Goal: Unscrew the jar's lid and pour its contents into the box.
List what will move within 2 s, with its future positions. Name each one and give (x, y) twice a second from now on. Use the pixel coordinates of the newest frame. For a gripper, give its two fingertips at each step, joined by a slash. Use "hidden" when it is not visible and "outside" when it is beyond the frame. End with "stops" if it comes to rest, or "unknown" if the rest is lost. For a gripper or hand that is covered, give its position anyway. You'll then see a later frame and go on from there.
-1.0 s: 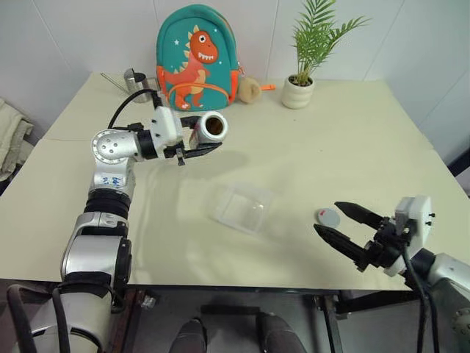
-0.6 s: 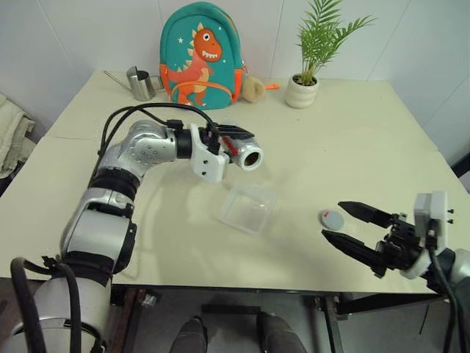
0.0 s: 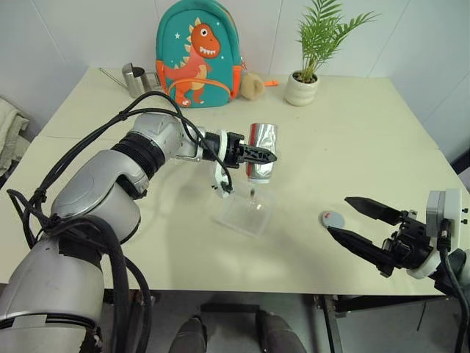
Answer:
silver jar with red label: (262, 152) (267, 148) (224, 107) (208, 135) (202, 155)
small brown capsule: (252, 193) (231, 215) stops
left gripper: (269, 159)/(277, 158) (275, 155)/(283, 154) (235, 113)/(214, 101) (224, 139)/(200, 128) (221, 159)/(196, 146)
right gripper: (328, 227)/(344, 199) (323, 221)/(342, 193) (330, 212)/(347, 180) (326, 209)/(340, 178) (322, 208)/(334, 177)

